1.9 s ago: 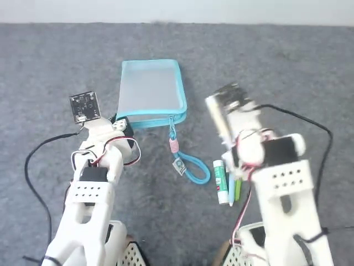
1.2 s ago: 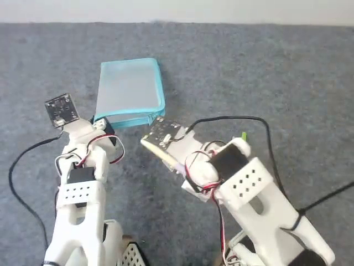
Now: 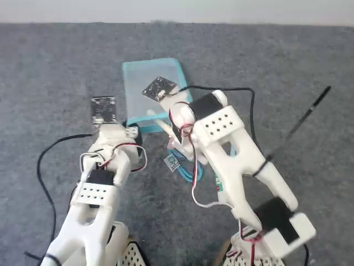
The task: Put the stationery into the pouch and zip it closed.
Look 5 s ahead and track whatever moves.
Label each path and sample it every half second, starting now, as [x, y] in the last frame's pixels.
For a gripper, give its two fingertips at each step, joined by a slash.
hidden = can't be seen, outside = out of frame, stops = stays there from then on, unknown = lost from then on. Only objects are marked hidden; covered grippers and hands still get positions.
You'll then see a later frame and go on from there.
translucent pouch with blue zipper: [157, 94] [160, 96] [164, 98] [166, 99] stops
pale yellow pen: [169, 131] [160, 116] [150, 101] [144, 91] stops
left gripper: [124, 124]/[129, 122] [127, 124]/[132, 122] stops
right gripper: [174, 140]/[179, 135] [180, 133]/[189, 126] [187, 126]/[198, 118] [200, 130]/[213, 123] [223, 151]/[236, 148] [230, 153]/[244, 151] [235, 152]/[248, 151] [238, 155]/[251, 153] [239, 165]/[246, 157] [241, 178]/[243, 167] [241, 182]/[242, 171]

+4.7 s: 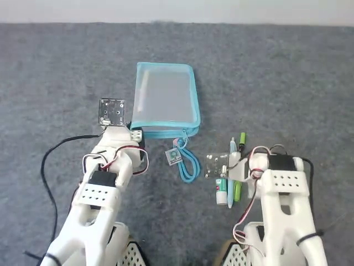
right gripper: [242, 182]/[243, 171] [240, 182]/[241, 171] [238, 181]/[240, 170] [252, 161]/[262, 153] [264, 147]/[277, 142] [267, 144]/[279, 140] [264, 145]/[274, 142] [264, 145]/[272, 142] [267, 144]/[275, 141] [254, 144]/[262, 140] [223, 152]/[230, 147]

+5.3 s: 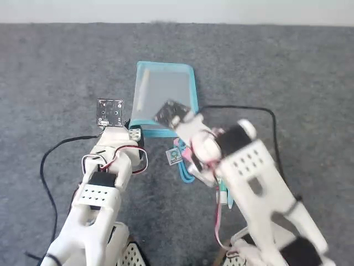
translucent pouch with blue zipper: [164, 100] [172, 99] [173, 95] [173, 95] [174, 98] [173, 98] [173, 98] [173, 98] [173, 98] [166, 98] [171, 98]
pale yellow pen: [143, 90] [147, 91] [147, 91] [148, 91] [150, 90] [150, 90] [150, 90] [150, 90] [150, 90] [144, 89] [147, 90]
small pink eraser: [194, 161] hidden hidden hidden [157, 79] [158, 76] stops
green and black highlighter: hidden [240, 167] [240, 167] [240, 167] [240, 167] [240, 167] [242, 163] [246, 157] [246, 148] [204, 159] [189, 141]
left gripper: [127, 123]/[133, 121] [136, 124]/[141, 123] [144, 124]/[150, 123] [148, 124]/[154, 122] [141, 123]/[147, 122] [137, 122]/[143, 121] [137, 122]/[143, 121] [137, 122]/[143, 121] [137, 122]/[142, 121] [126, 122]/[131, 120] [135, 123]/[140, 122]
right gripper: [192, 165]/[198, 158] [170, 135]/[176, 130] [162, 114]/[170, 109] [164, 103]/[176, 96] [198, 132]/[211, 125] [225, 163]/[238, 158] [233, 167]/[245, 163] [240, 161]/[249, 158] [244, 154]/[251, 152] [204, 165]/[210, 160] [187, 144]/[192, 140]

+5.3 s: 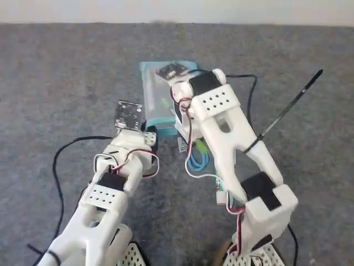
translucent pouch with blue zipper: [176, 98] [180, 98] [170, 100] [173, 103] [169, 102] stops
small pink eraser: [159, 76] hidden [160, 76] [160, 77] [160, 77] [161, 76] [164, 73] [167, 70] stops
green and black highlighter: [184, 125] hidden [165, 107] [160, 111] [156, 109] [159, 107] [163, 101] [167, 96] stops
light blue pen: [232, 173] [232, 173] [232, 173] [232, 173] [231, 173] [231, 173] [235, 170] [238, 167] [226, 164] [210, 161] [199, 162]
green and white glue stick: [221, 182] [221, 182] [221, 182] [221, 182] [216, 183] [209, 184] [206, 184] [203, 184] [199, 185] [195, 185] [191, 186]
left gripper: [143, 124]/[149, 123] [150, 126]/[155, 125] [133, 125]/[138, 123] [136, 130]/[141, 129] [128, 127]/[133, 125] [132, 127]/[137, 126] [135, 127]/[141, 126] [139, 127]/[144, 126] [138, 127]/[144, 125] [137, 126]/[142, 125] [136, 126]/[141, 124]
right gripper: [181, 127]/[186, 122] [174, 115]/[184, 110] [196, 126]/[209, 119] [219, 151]/[232, 146] [221, 165]/[234, 160] [223, 168]/[234, 164] [228, 166]/[237, 163] [233, 164]/[240, 161] [221, 162]/[227, 159] [205, 160]/[211, 156] [192, 160]/[197, 156]

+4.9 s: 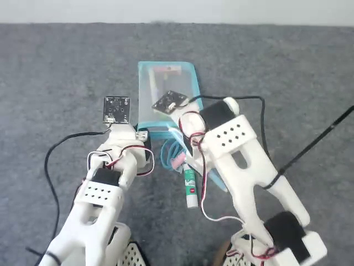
translucent pouch with blue zipper: [170, 100] [170, 100] [172, 100] [165, 91] [166, 95] [160, 97] [157, 95] [158, 93] [160, 94] [151, 94] [149, 94]
pale yellow pen: [154, 90] [154, 90] [155, 90] [142, 91] [145, 89] [146, 88] [142, 87] [137, 88] [141, 88] [141, 85] [141, 85]
small pink eraser: [167, 69] [167, 69] [167, 69] [154, 66] [159, 67] [160, 68] [155, 68] [148, 67] [147, 67] [151, 67] [152, 67]
green and black highlighter: [169, 96] [169, 96] [169, 94] [163, 88] [162, 90] [162, 91] [160, 90] [155, 87] [161, 88] stops
light blue pen: [198, 159] [198, 160] [187, 130] [180, 106] [167, 115] [162, 117] [161, 112] [159, 106] [166, 99] [167, 96] [166, 95]
left gripper: [136, 126]/[141, 124] [136, 126]/[141, 124] [139, 126]/[144, 125] [143, 125]/[148, 124] [136, 123]/[142, 121] [123, 119]/[129, 117] [121, 118]/[126, 116] [127, 118]/[133, 116] [131, 119]/[136, 117] [116, 117]/[121, 115] [112, 116]/[117, 114]
right gripper: [192, 158]/[197, 154] [193, 159]/[198, 155] [182, 129]/[187, 124] [173, 101]/[180, 97] [178, 116]/[189, 109] [191, 150]/[203, 142] [194, 175]/[206, 166] [188, 185]/[199, 176] [186, 187]/[198, 178] [183, 194]/[194, 184] [183, 200]/[192, 192]

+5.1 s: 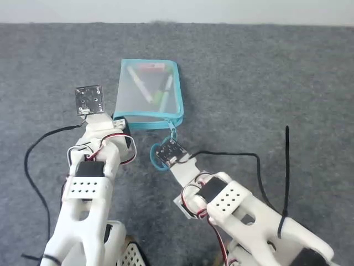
translucent pouch with blue zipper: [149, 94] [149, 94] [149, 94] [149, 94] [152, 95] [164, 94] [170, 96] [175, 97] [176, 97] [171, 95] [160, 90]
pale yellow pen: [141, 85] [141, 85] [141, 85] [140, 85] [142, 85] [151, 86] [157, 86] [163, 86] [163, 86] [158, 84] [144, 84]
small pink eraser: [152, 67] [152, 67] [152, 67] [152, 67] [152, 67] [157, 66] [164, 66] [170, 67] [171, 68] hidden [147, 66]
green and black highlighter: [163, 86] [163, 86] [163, 86] [163, 86] [165, 86] [172, 85] hidden hidden hidden hidden hidden
light blue pen: [166, 95] [166, 95] [166, 95] [166, 96] [169, 96] [179, 94] hidden hidden hidden hidden hidden
green and white glue stick: hidden hidden hidden [230, 164] [230, 163] [226, 156] [207, 152] [189, 149] [182, 138] [178, 117] hidden
left gripper: [112, 116]/[117, 114] [112, 116]/[117, 114] [112, 116]/[117, 114] [112, 117]/[117, 114] [116, 119]/[122, 116] [135, 121]/[141, 119] [139, 122]/[145, 121] [144, 123]/[149, 122] [144, 123]/[150, 122] [143, 122]/[149, 121] [142, 122]/[147, 120]
right gripper: [184, 201]/[192, 194] [199, 189]/[207, 182] [214, 177]/[222, 171] [226, 167]/[234, 161] [226, 167]/[234, 161] [223, 161]/[232, 156] [204, 157]/[212, 151] [185, 153]/[192, 146] [178, 141]/[185, 134] [173, 119]/[181, 112] [158, 103]/[170, 95]

